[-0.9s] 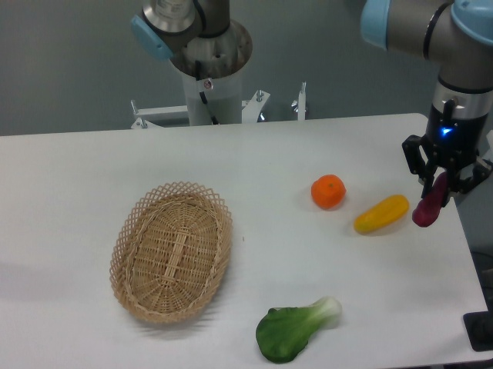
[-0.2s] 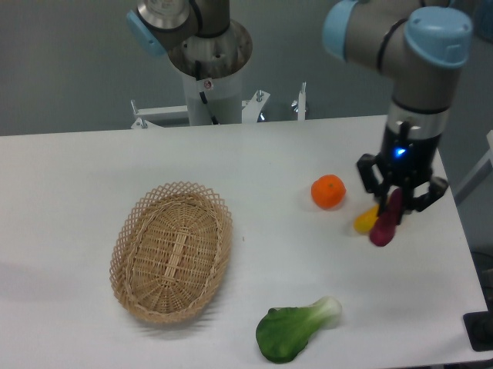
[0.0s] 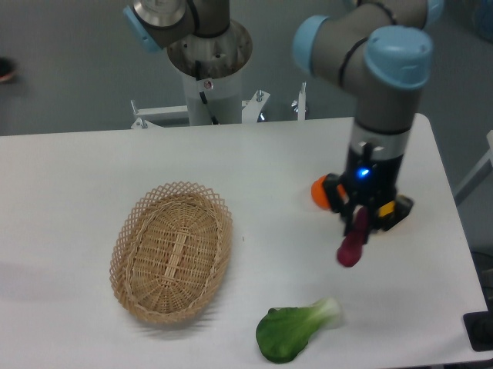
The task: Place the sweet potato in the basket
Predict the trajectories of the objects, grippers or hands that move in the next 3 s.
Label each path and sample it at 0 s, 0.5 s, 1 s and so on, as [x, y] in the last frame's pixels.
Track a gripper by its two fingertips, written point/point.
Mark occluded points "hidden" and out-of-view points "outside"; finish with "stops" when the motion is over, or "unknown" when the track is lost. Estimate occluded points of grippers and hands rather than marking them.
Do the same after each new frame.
purple sweet potato: [354, 238] [263, 273] [183, 267] [172, 261] [160, 254] [158, 251] [158, 250]
gripper: [365, 239]/[348, 233] [278, 272]/[263, 267] [193, 263]/[182, 257] [174, 257]/[165, 250] [182, 264]/[155, 241] [221, 279]/[186, 258] [320, 274]/[273, 260]

